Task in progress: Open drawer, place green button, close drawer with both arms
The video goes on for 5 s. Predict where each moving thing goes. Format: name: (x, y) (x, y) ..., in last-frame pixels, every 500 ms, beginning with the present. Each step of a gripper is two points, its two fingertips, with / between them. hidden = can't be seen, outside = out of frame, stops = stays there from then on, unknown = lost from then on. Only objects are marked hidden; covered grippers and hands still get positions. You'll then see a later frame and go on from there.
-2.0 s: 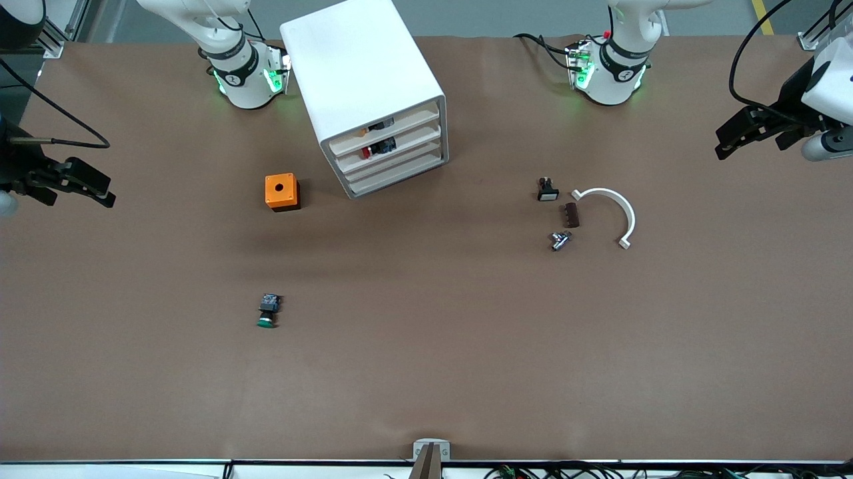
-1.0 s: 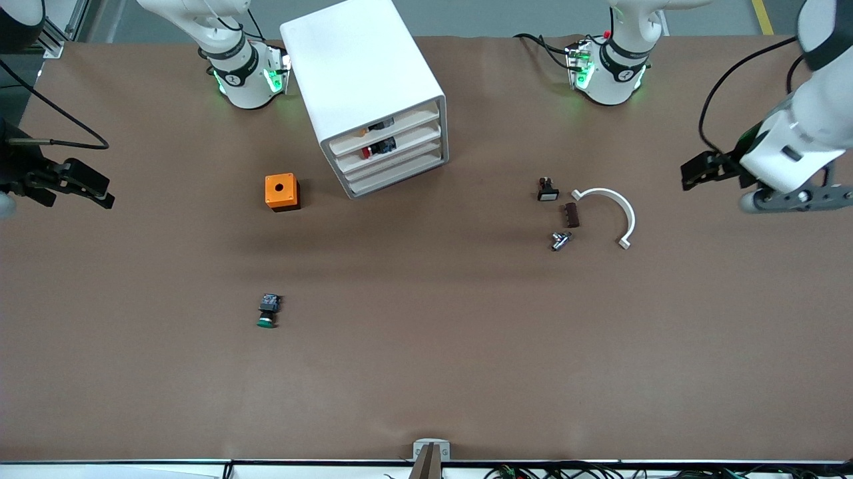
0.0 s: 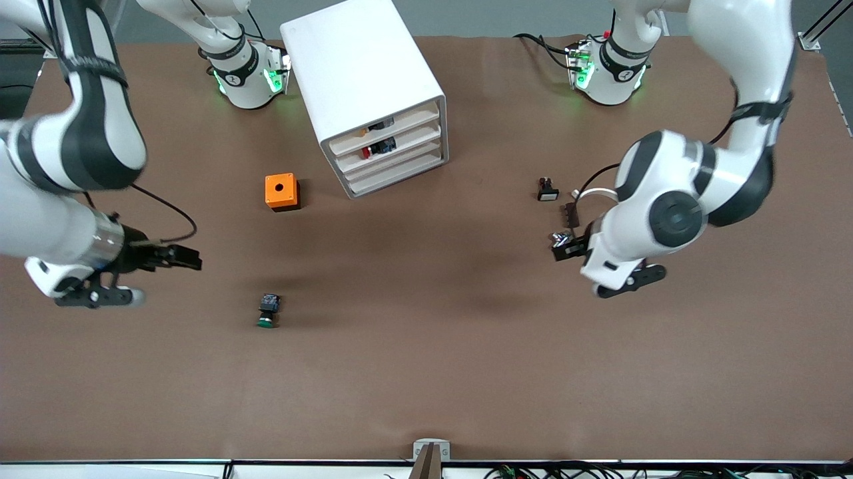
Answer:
green push button: (269, 310) (269, 310) (269, 310) (268, 311) (266, 313) (264, 314) (261, 306) (261, 296) (284, 272) (332, 237) (373, 217)
white drawer: (380, 140) (380, 140) (380, 140) (380, 140) (380, 140) (380, 140) (380, 140) (381, 142) (391, 161) (397, 176) (399, 177)
robot's left gripper: (561, 253)/(599, 238) (501, 250)/(529, 225) (456, 230)/(470, 198) (436, 216)/(440, 183) (418, 203)/(416, 177) (413, 178)/(412, 160) (407, 163)/(406, 146) (403, 153)/(402, 150) (416, 185)/(415, 182) (423, 210)/(423, 201) (454, 257)/(450, 228)
robot's right gripper: (158, 268)/(200, 266) (208, 298)/(244, 301) (243, 309)/(275, 314) (255, 305)/(284, 308) (264, 304)/(277, 306) (257, 306)/(271, 308) (250, 301)/(265, 303) (256, 284)/(271, 291) (280, 258)/(293, 269) (333, 219)/(343, 234) (380, 203)/(388, 217)

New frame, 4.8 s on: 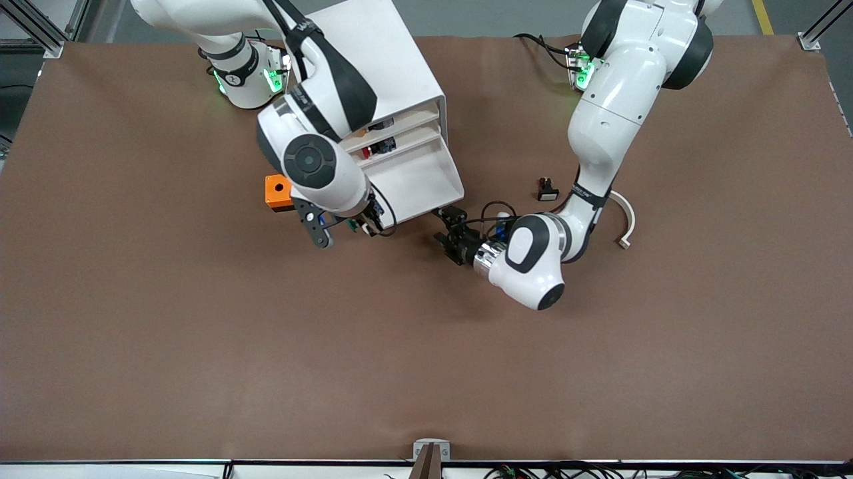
green push button: (361, 221) (387, 212) (400, 207) (405, 206) (406, 206) (406, 205) (407, 205) (407, 205) hidden hidden hidden
white drawer: (399, 177) (399, 177) (399, 177) (399, 177) (399, 177) (399, 177) (399, 177) (399, 177) (394, 170) (387, 154) (380, 140)
robot's left gripper: (434, 232)/(432, 211) (484, 283)/(477, 252) (533, 301)/(525, 265) (555, 306)/(557, 265) (537, 303)/(558, 269) (498, 296)/(526, 271) (442, 272)/(473, 253) (406, 243)/(438, 229) (395, 223)/(427, 211) (379, 198)/(410, 185) (370, 182)/(400, 169)
robot's right gripper: (365, 204)/(373, 219) (392, 201)/(398, 215) (406, 197)/(412, 210) (406, 187)/(417, 215) (345, 219)/(362, 252) (240, 242)/(270, 269) (135, 236)/(176, 250) (96, 199)/(142, 209) (82, 195)/(131, 203) (73, 196)/(122, 203) (64, 195)/(117, 202)

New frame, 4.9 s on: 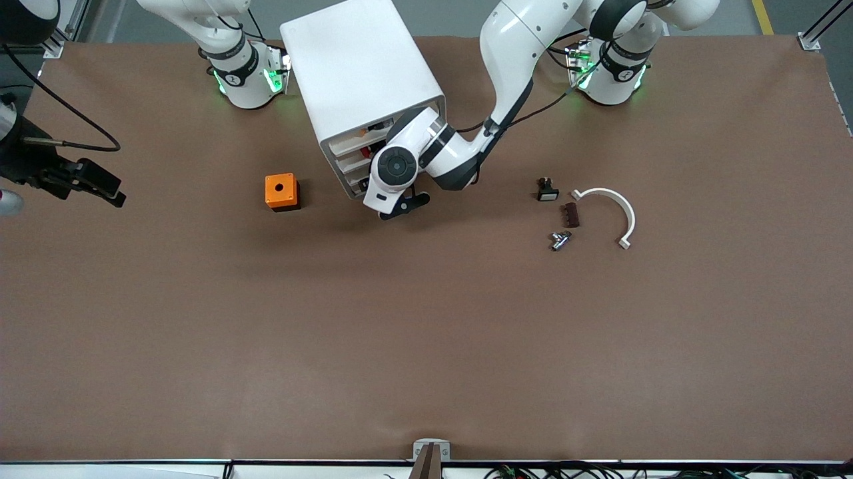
robot's left gripper: (370, 183)/(401, 170) (382, 203)/(412, 188) (458, 273)/(491, 253) (557, 302)/(593, 277) (642, 277)/(687, 255) (699, 222)/(752, 204) (754, 188)/(811, 175) (733, 157)/(791, 150) (713, 152)/(771, 147) (708, 154)/(765, 149) (707, 154)/(764, 150)

